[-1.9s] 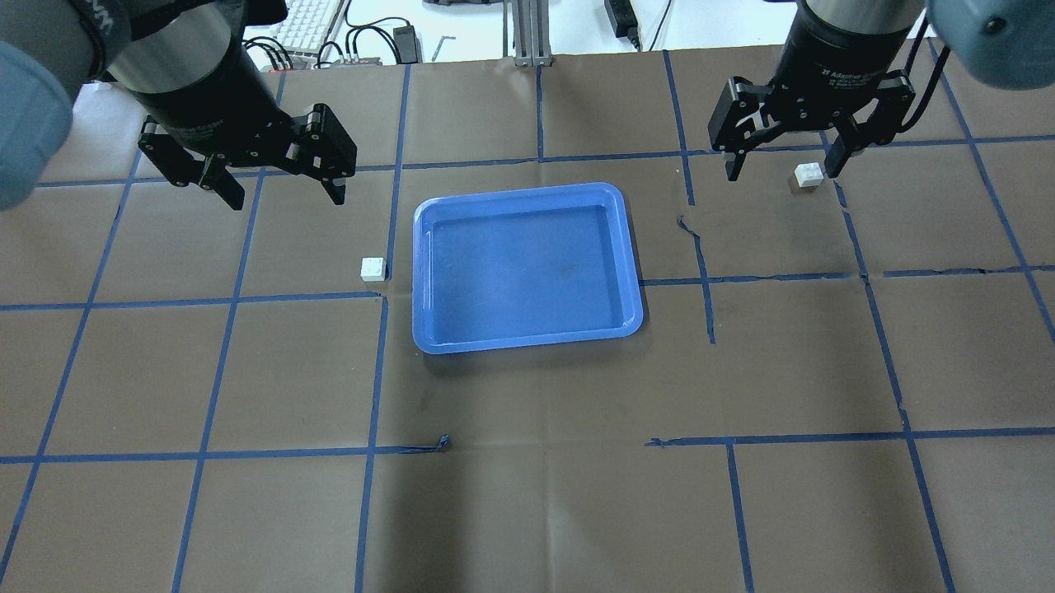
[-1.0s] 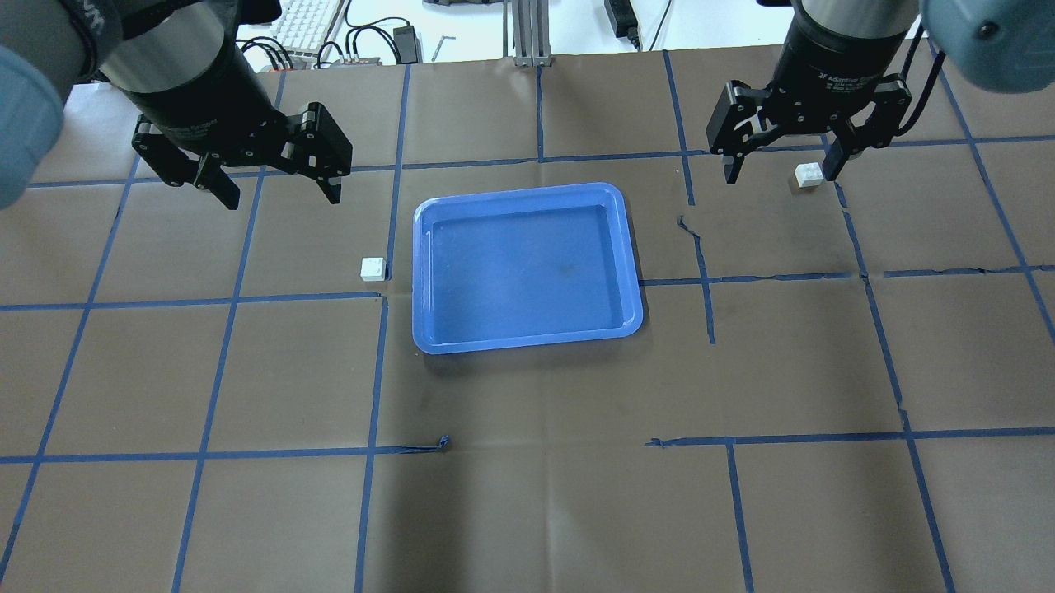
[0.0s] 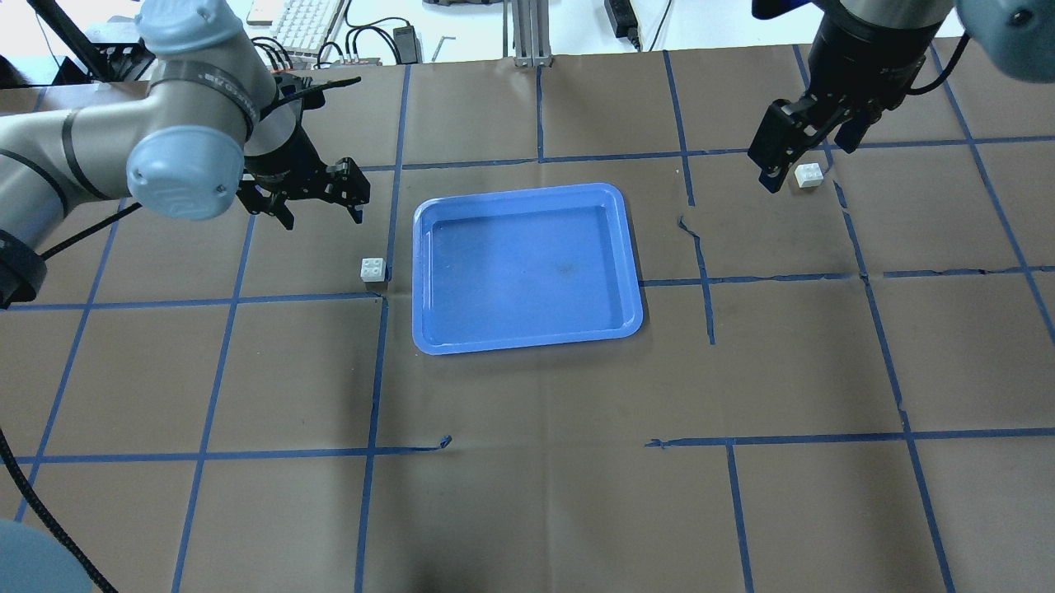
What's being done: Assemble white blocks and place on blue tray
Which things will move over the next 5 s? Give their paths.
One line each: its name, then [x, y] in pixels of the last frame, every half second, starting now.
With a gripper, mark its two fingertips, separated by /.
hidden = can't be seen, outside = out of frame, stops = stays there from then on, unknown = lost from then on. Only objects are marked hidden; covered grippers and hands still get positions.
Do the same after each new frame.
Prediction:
white block: [373, 269] [373, 269] [373, 269] [373, 269] [367, 259] hidden [473, 245] [493, 262] [511, 277] stops
white block: [808, 175] [808, 175] [808, 175] [808, 175] [808, 175] [808, 175] [808, 175] [808, 175] [809, 172] [812, 163] [816, 154]
robot's left gripper: [296, 225]/[359, 218] [336, 264]/[390, 259] [347, 277]/[396, 274] [353, 271]/[389, 270] [360, 263]/[380, 264] [382, 232]/[397, 245] [451, 227]/[455, 247] [501, 256]/[503, 276] [510, 268]/[511, 288] [506, 244]/[509, 291] [468, 208]/[476, 266]
robot's right gripper: [771, 184]/[840, 148] [813, 169]/[836, 111] [855, 136]/[831, 81] [886, 125]/[861, 74] [864, 155]/[849, 109] [833, 180]/[815, 135] [824, 197]/[806, 152] [820, 196]/[805, 158] [814, 184]/[808, 167] [825, 166]/[819, 148] [821, 163]/[814, 144]

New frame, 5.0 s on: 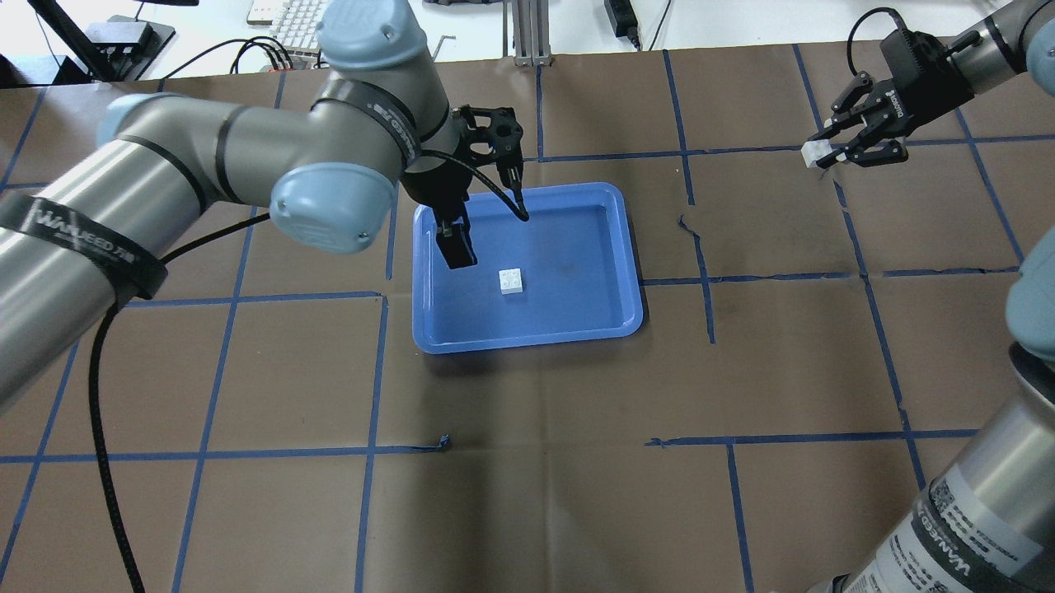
white block: [816, 153] [756, 191] [675, 215] [607, 252] [563, 273] [547, 277] [540, 278] [533, 280] stops
robot's left gripper: [462, 206]/[470, 263] [364, 197]/[381, 259] [274, 191]/[325, 238] [247, 194]/[329, 208] [240, 197]/[327, 201] [238, 196]/[325, 200] [236, 197]/[324, 200] [226, 197]/[315, 198] stops
robot's right gripper: [817, 167]/[810, 147] [759, 203]/[752, 183] [675, 228]/[671, 208] [595, 265]/[592, 244] [560, 287]/[559, 266] [547, 285]/[547, 265] [536, 288]/[536, 268] [531, 290]/[531, 270] stops

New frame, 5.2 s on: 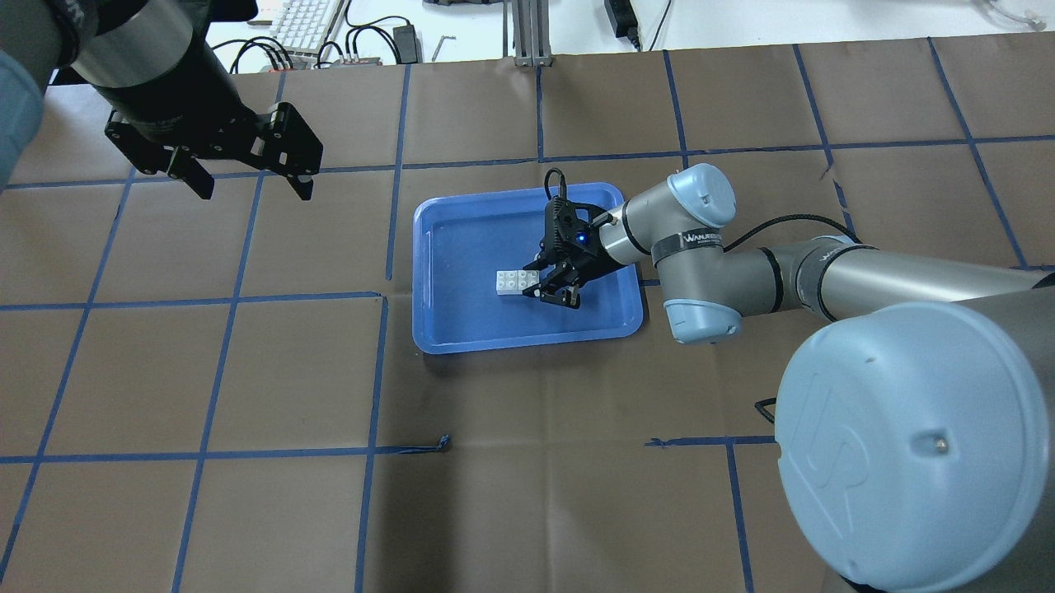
robot's right gripper: [528, 292]/[528, 273] [527, 293]/[528, 273] [527, 295]/[528, 275] [529, 300]/[529, 268] [530, 299]/[531, 251] [530, 278]/[536, 228] [551, 233]/[566, 186] [618, 202]/[649, 162] [696, 191]/[757, 166] [745, 177]/[830, 166] [742, 164]/[832, 159]

